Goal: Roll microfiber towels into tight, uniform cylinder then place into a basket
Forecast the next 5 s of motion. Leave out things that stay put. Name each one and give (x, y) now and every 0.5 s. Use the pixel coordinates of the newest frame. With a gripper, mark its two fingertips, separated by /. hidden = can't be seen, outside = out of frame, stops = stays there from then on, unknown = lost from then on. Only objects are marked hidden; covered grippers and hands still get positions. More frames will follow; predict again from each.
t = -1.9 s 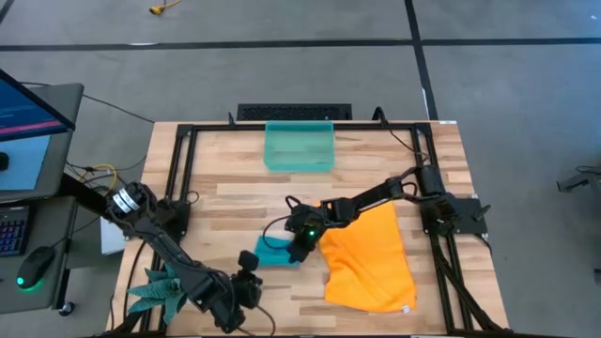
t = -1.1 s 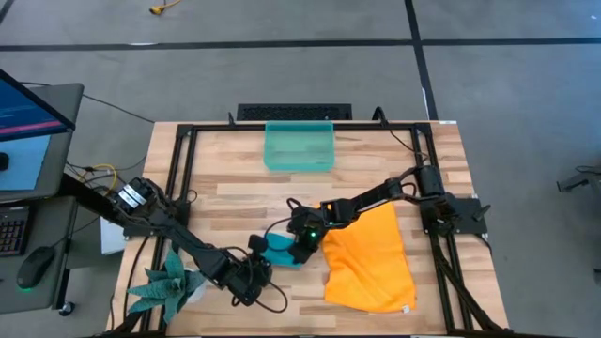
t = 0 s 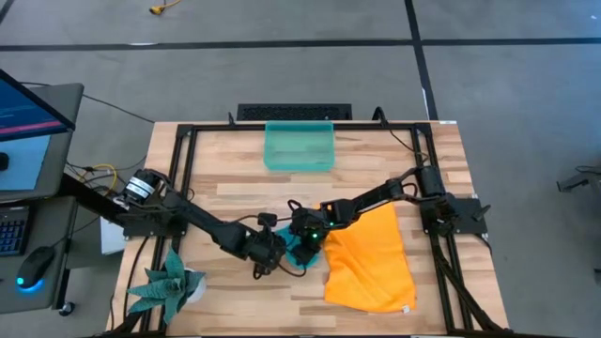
teal microfiber towel: (295, 248) (296, 259) (300, 269) (300, 268) (295, 266) (292, 261) (292, 259) (291, 256) stops
robot's left gripper: (279, 240)/(279, 242) (268, 247)/(268, 249) (287, 265)/(286, 267) (285, 269)/(285, 270) (277, 274)/(277, 275) (275, 275)/(275, 276) (272, 272)/(271, 273) (276, 281)/(275, 282) (282, 279)/(281, 280) (280, 262)/(280, 263) (283, 259)/(283, 261)
robot's right gripper: (298, 266)/(298, 266) (307, 279)/(308, 278) (310, 287)/(310, 286) (311, 285)/(311, 284) (309, 273)/(309, 272) (307, 260)/(308, 259) stops

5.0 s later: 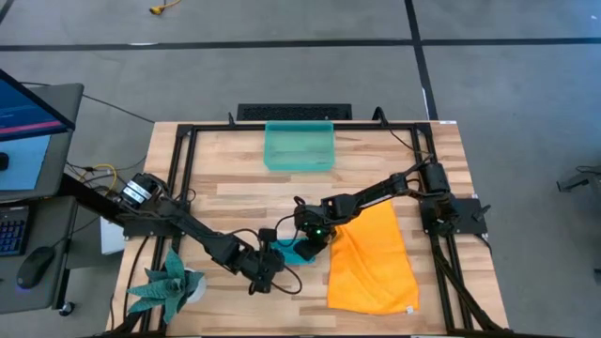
orange microfiber towel: (368, 259) (368, 259) (368, 259) (368, 259) (364, 253) (357, 242) (360, 233) (363, 221) (362, 216) stops
robot's left gripper: (283, 259)/(283, 261) (282, 253)/(282, 254) (276, 251)/(276, 252) (273, 254)/(273, 256) stops
robot's right gripper: (309, 258)/(309, 257) (309, 258)/(310, 257) (309, 258)/(309, 257) (306, 260)/(307, 258) (305, 259)/(308, 255) (303, 242)/(303, 234) (334, 218)/(336, 210) (328, 204)/(330, 198) (330, 217)/(328, 212) (337, 256)/(333, 248) (303, 269)/(300, 259)

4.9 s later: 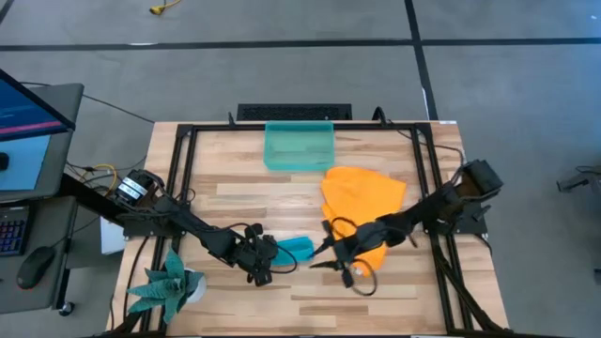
teal microfiber towel: (292, 251) (292, 251) (292, 251) (292, 251) (291, 251) (291, 251) (301, 245) (310, 239) (300, 242) stops
robot's right gripper: (309, 268)/(306, 258) (300, 276)/(295, 265) (304, 260)/(301, 250) (307, 257)/(305, 246) (306, 256)/(304, 246) (304, 256)/(303, 246) (318, 249)/(317, 241) (329, 244)/(328, 237) (315, 246)/(314, 239) (313, 247)/(313, 240) (306, 253)/(306, 239)

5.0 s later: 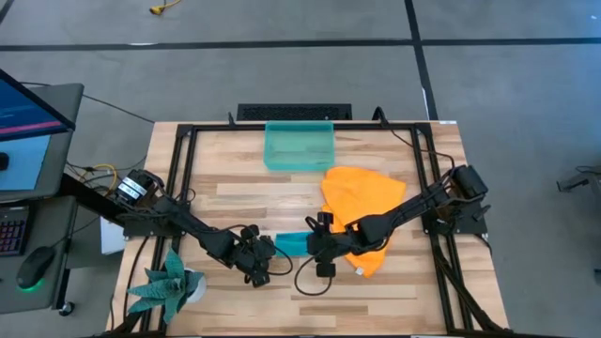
robot's left gripper: (270, 256)/(270, 257) (269, 261)/(269, 262) (276, 250)/(276, 251) (280, 230)/(282, 240) (285, 231)/(287, 244) (284, 235)/(286, 247) (285, 243)/(286, 247) stops

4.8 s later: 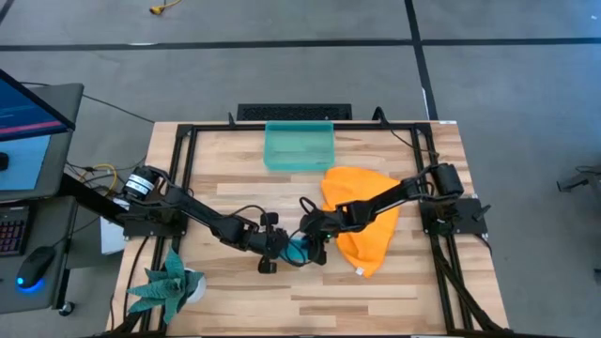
teal microfiber towel: (297, 251) (297, 251) (298, 251) (298, 250) (298, 250) (296, 246) (291, 233) (286, 199) (286, 149) (298, 137) (298, 137)
robot's left gripper: (283, 244)/(283, 245) (283, 244)/(283, 245) (282, 244)/(282, 245) (282, 244)/(282, 245) (282, 244)/(282, 245) (282, 243)/(282, 244) (277, 233)/(277, 235) (271, 198)/(271, 199) (277, 146)/(277, 148) (288, 137)/(288, 138) (287, 131)/(287, 131)
robot's right gripper: (304, 252)/(305, 245) (304, 252)/(304, 248) (300, 249)/(301, 237) (301, 255)/(302, 242) (304, 256)/(305, 243) (305, 247)/(306, 244) (299, 236)/(299, 235) (292, 200)/(292, 199) (298, 149)/(298, 148) (310, 138)/(310, 137) (308, 137)/(309, 136)

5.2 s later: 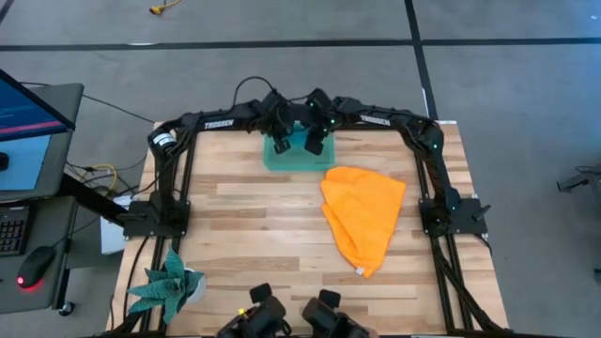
robot's left gripper: (286, 132)/(286, 133) (284, 132)/(286, 136) (283, 126)/(285, 133) (275, 124)/(277, 131) (271, 125)/(273, 132) (268, 151)/(269, 158) (286, 183)/(284, 191) (302, 214)/(300, 223) (303, 225)/(300, 234) (297, 217)/(296, 226) (304, 216)/(302, 225)
robot's right gripper: (308, 138)/(308, 137) (309, 137)/(310, 136) (312, 137)/(313, 135) (314, 138)/(317, 131) (319, 139)/(324, 129) (330, 154)/(332, 145) (347, 192)/(350, 184) (339, 215)/(343, 206) (325, 232)/(326, 223) (323, 250)/(323, 242) (327, 249)/(327, 241)

